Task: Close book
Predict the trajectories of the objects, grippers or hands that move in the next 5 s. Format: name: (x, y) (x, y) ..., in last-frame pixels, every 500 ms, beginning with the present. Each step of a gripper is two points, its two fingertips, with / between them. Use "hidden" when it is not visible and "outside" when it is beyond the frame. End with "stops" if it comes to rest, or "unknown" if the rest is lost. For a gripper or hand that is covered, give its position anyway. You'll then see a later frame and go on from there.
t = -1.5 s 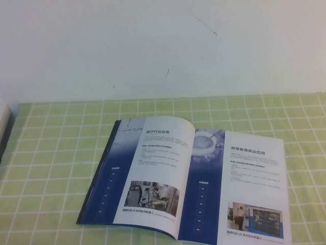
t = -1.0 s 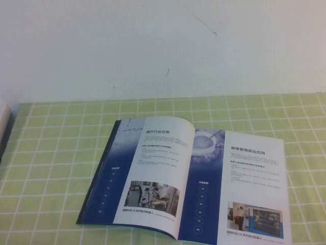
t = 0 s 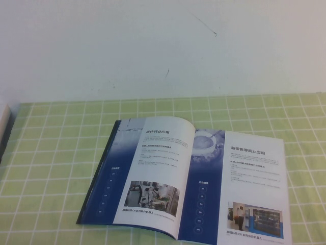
left gripper: outside outside outside outside outside outside outside outside (45, 176)/(44, 168) (72, 169)/(73, 162) (100, 162)/(101, 155)

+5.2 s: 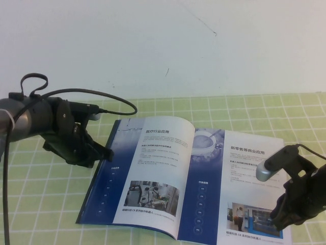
blue and white book: (185, 181) (186, 180) (186, 180) (187, 179) (188, 171) (187, 176) (188, 176) (188, 175) (188, 175) (188, 177) (196, 178)
left gripper: (111, 159)/(113, 153) (121, 159)/(123, 153) (131, 160)/(133, 154) (141, 161)/(143, 155) (151, 145)/(154, 140) (128, 160)/(131, 156) (136, 160)/(140, 155) (154, 154)/(158, 149) (150, 150)/(155, 144) (129, 151)/(133, 145) (136, 147)/(140, 141)
right gripper: (278, 229)/(271, 217) (278, 229)/(271, 217) (278, 229)/(271, 217) (278, 229)/(271, 217) (276, 224)/(271, 211) (276, 223)/(270, 209) (275, 221)/(270, 208) (273, 219)/(269, 207) stops

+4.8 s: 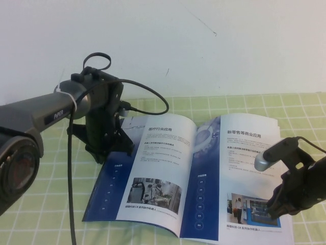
blue and white book: (188, 177) (206, 180) (224, 183) (239, 186) stops
left gripper: (129, 154)/(133, 148) (145, 136)/(149, 129) (160, 117)/(165, 110) (163, 110)/(168, 103) (115, 148)/(119, 141) (83, 175)/(81, 171) (77, 179)/(73, 174) (68, 180)/(64, 176) outside outside outside

